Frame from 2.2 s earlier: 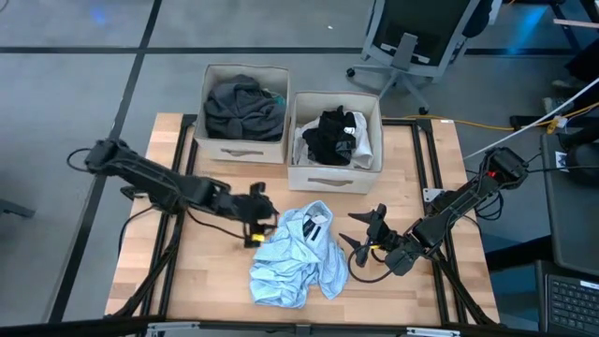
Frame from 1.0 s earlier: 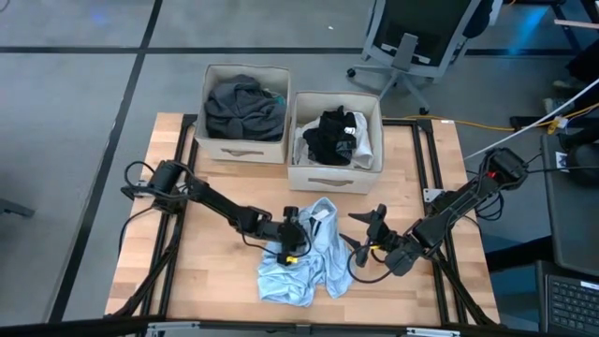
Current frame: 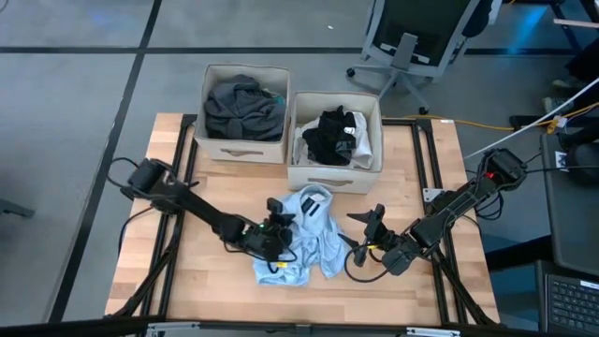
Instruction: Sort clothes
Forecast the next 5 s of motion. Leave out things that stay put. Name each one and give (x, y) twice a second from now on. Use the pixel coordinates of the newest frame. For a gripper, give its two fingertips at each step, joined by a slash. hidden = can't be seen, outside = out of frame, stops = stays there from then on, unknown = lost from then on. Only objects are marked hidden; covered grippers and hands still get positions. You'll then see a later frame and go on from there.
light blue shirt: (299, 237) (294, 221) (276, 199) (245, 157) (214, 114) (209, 88) (240, 83) (248, 92) (250, 104) stops
robot's left gripper: (295, 216)/(295, 216) (285, 201)/(285, 201) (266, 178)/(267, 178) (231, 136)/(231, 136) (187, 84)/(187, 84) (177, 50)/(178, 50) (225, 39)/(225, 39) (240, 69)/(240, 69) (250, 107)/(250, 108) (253, 115)/(253, 116) (247, 106)/(252, 111)

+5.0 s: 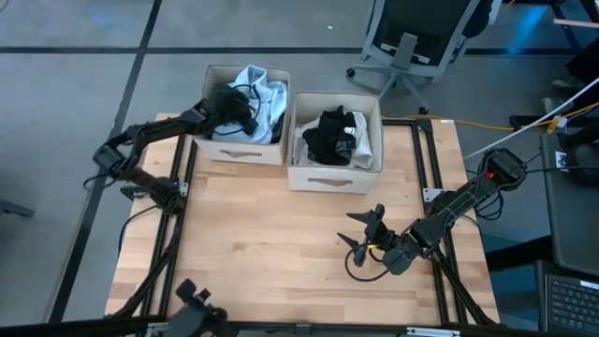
robot's left gripper: (247, 106)/(252, 111) (231, 87)/(239, 94) (244, 140)/(244, 148) (251, 177)/(250, 182) (248, 196)/(247, 198) (244, 195)/(244, 195) stops
robot's right gripper: (338, 233)/(347, 215) (338, 233)/(347, 215) (337, 231)/(346, 213) (326, 227)/(331, 208) (344, 213)/(348, 193) (356, 210)/(359, 192) (370, 204)/(371, 187) (382, 219)/(377, 200) (381, 220)/(377, 201) (385, 229)/(377, 210) (386, 231)/(377, 212)

